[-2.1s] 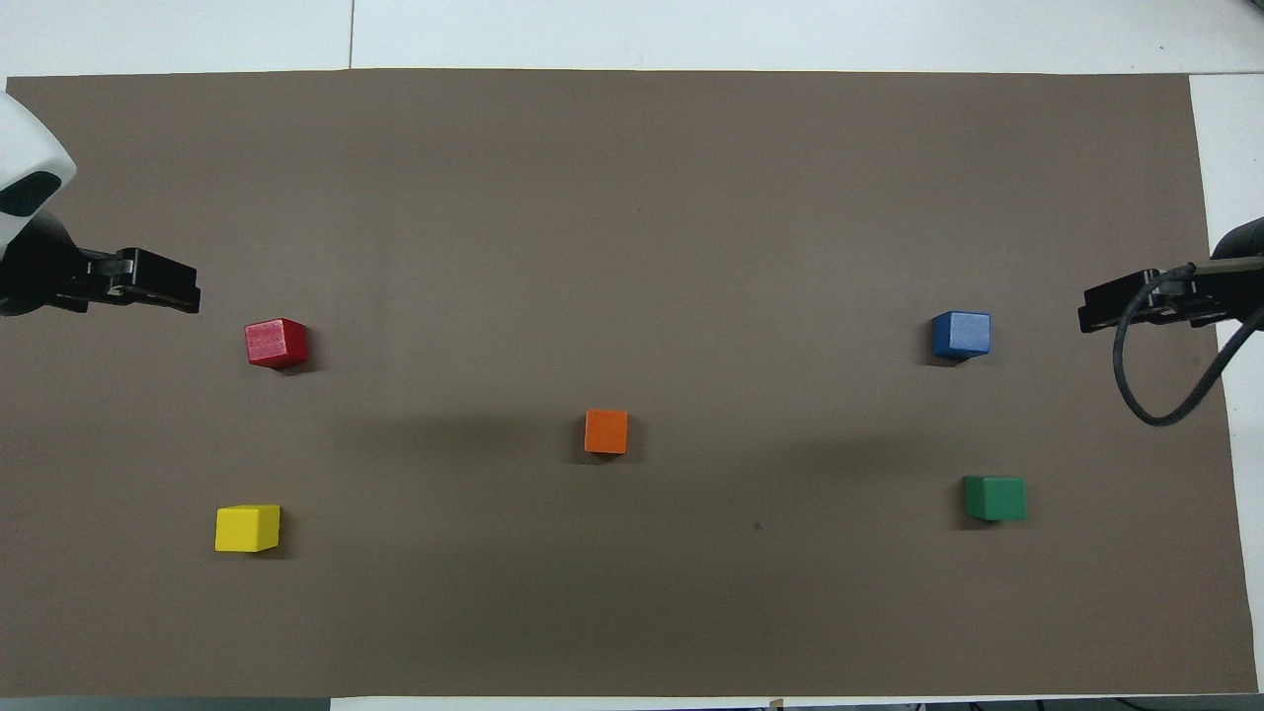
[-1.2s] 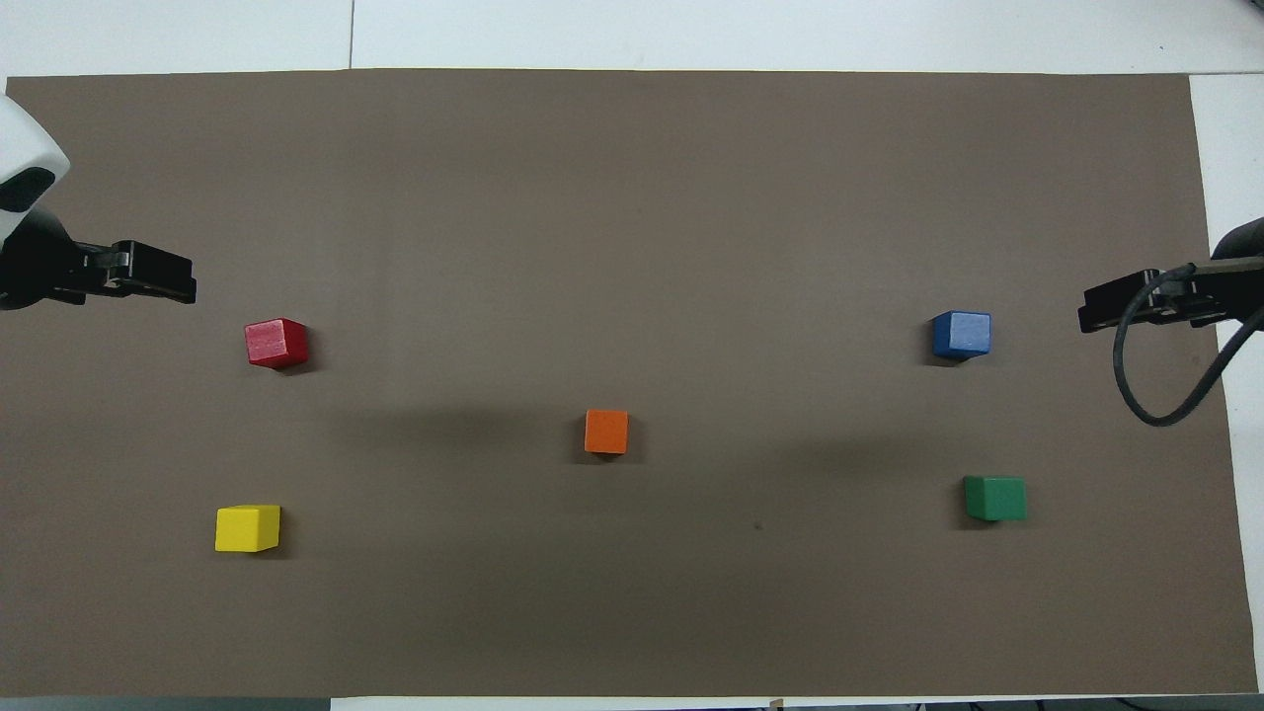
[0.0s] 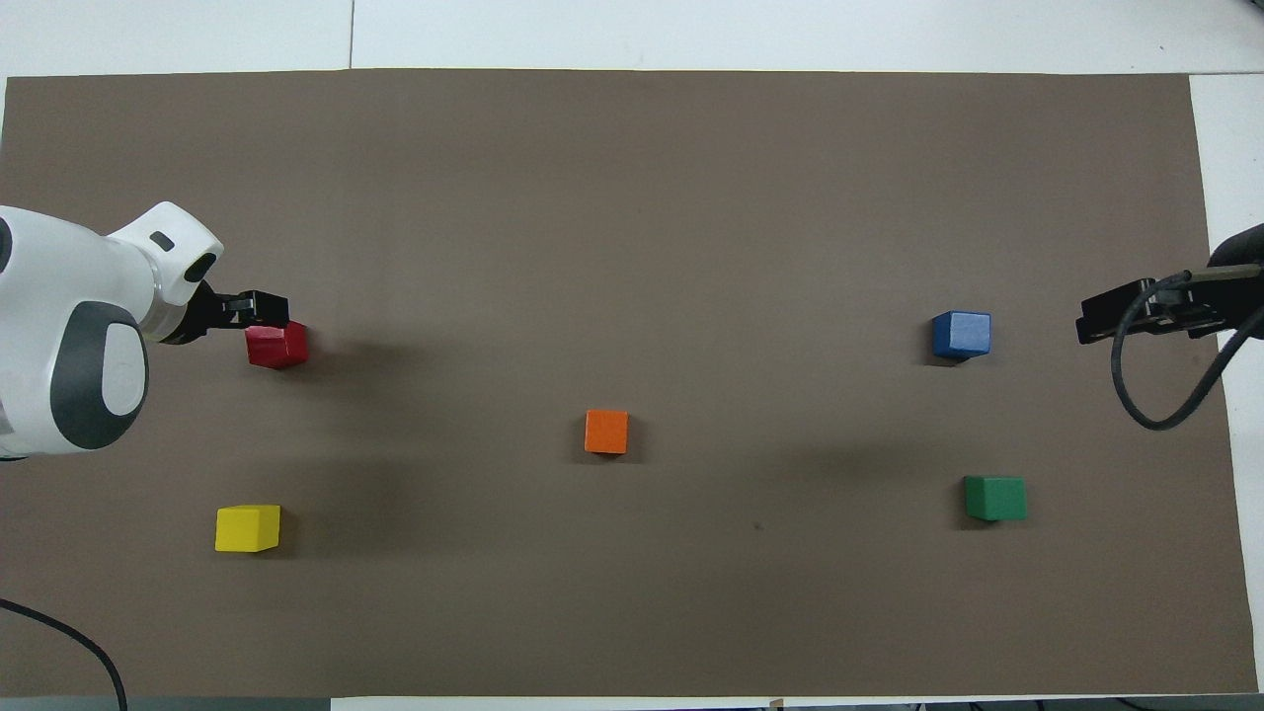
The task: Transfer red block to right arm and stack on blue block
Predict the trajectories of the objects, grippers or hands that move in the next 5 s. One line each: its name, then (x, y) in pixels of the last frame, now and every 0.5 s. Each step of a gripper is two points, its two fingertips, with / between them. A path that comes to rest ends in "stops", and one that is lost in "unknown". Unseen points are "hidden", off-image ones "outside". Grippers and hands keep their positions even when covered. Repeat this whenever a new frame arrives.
red block: (277, 344) (277, 344) (277, 344) (251, 324) (312, 348) (481, 376) (559, 347) (611, 322) (614, 319) (612, 315) (615, 309)
robot's left gripper: (271, 316)/(195, 324) (297, 333)/(225, 341) (295, 342)/(250, 349) (276, 315)/(233, 334) (341, 320)/(304, 364) (516, 347)/(493, 407) (583, 309)/(575, 376) (629, 281)/(636, 346) (621, 286)/(633, 349) (620, 281)/(633, 344) (614, 281)/(629, 359)
robot's right gripper: (1188, 326)/(1086, 330) (1176, 318)/(1078, 328) (1073, 312)/(1012, 318) (932, 300)/(922, 283) (837, 314)/(871, 293) (727, 302)/(790, 277) (625, 317)/(692, 294) (596, 326)/(657, 303) (592, 320)/(641, 302) (583, 312)/(620, 298) (579, 302)/(612, 288)

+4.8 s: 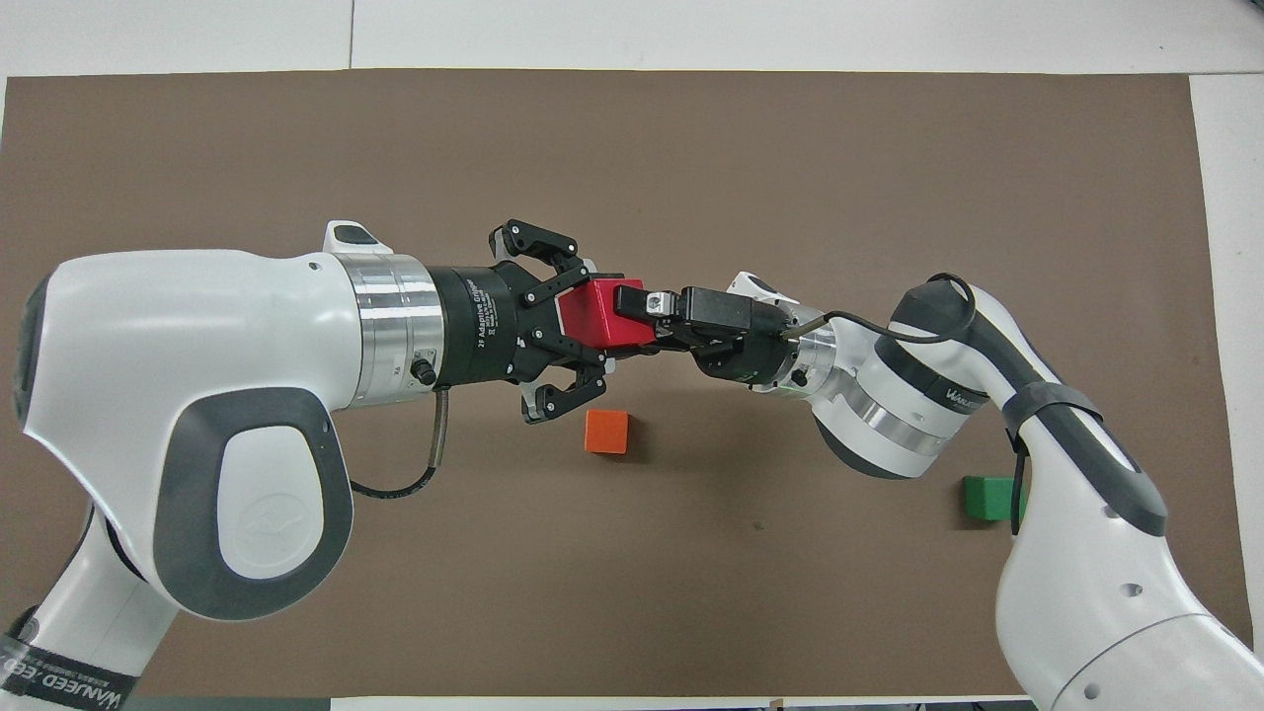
red block: (606, 312) (625, 305) (750, 286) (931, 284) (1069, 272) (1056, 262) (1021, 275) (999, 291) (986, 308) (981, 321) (980, 324)
robot's left gripper: (617, 280)/(630, 343) (560, 271)/(573, 382) (415, 248)/(405, 357) (274, 259)/(224, 340) (244, 310)/(155, 347) (238, 315)/(147, 345) (211, 285)/(114, 312) (247, 298)/(152, 319) (237, 310)/(140, 327) (218, 335)/(116, 352) (216, 338)/(115, 352)
robot's right gripper: (580, 311)/(617, 297) (596, 286)/(621, 270) (677, 261)/(681, 238) (918, 265)/(901, 257) (1097, 248)/(1049, 248) (1066, 238)/(1016, 240) (1034, 252)/(988, 253) (1015, 271)/(972, 269) (1002, 292)/(960, 289) (997, 304)/(956, 301) (995, 307)/(954, 304)

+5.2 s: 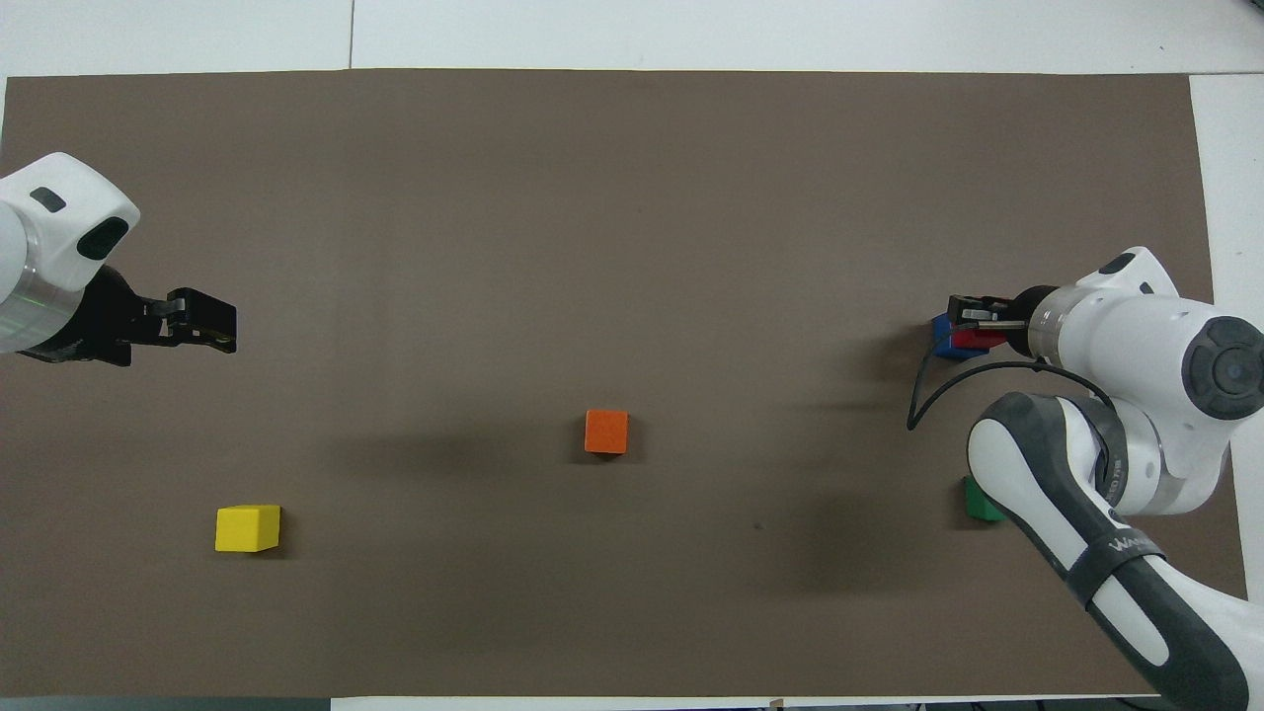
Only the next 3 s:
robot's left gripper: (219, 339)/(117, 353) (221, 341)/(120, 354) (219, 329)/(115, 341) (215, 318)/(110, 331) (215, 318)/(110, 330) (203, 317)/(97, 331) (203, 317)/(97, 331)
robot's right gripper: (995, 307)/(954, 304) (1012, 320)/(942, 313) (1063, 295)/(982, 288) (1130, 291)/(1036, 285) (1158, 286)/(1062, 286) (1184, 298)/(1084, 296) (1196, 298)/(1095, 296)

